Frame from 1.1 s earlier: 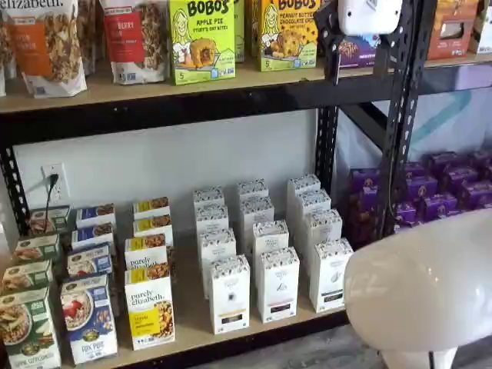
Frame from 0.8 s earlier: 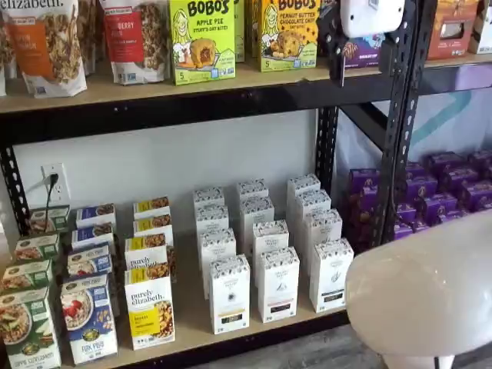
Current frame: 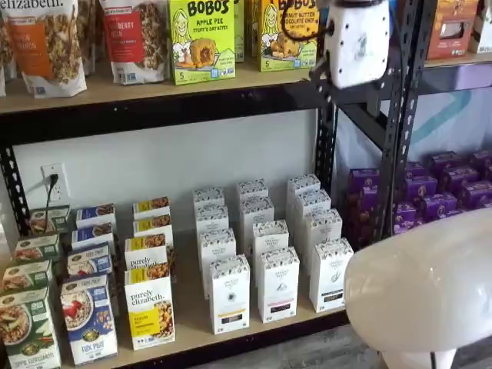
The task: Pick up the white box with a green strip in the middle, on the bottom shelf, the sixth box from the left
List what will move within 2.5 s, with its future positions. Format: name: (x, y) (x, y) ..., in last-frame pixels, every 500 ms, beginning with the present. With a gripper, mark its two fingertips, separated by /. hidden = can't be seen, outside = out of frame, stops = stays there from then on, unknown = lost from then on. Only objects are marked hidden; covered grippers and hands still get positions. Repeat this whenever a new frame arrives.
robot gripper: (328, 126)/(373, 118) (314, 178)/(354, 168) (306, 218)/(344, 208) (305, 230)/(341, 221) (304, 242)/(338, 234) (304, 249)/(336, 241)

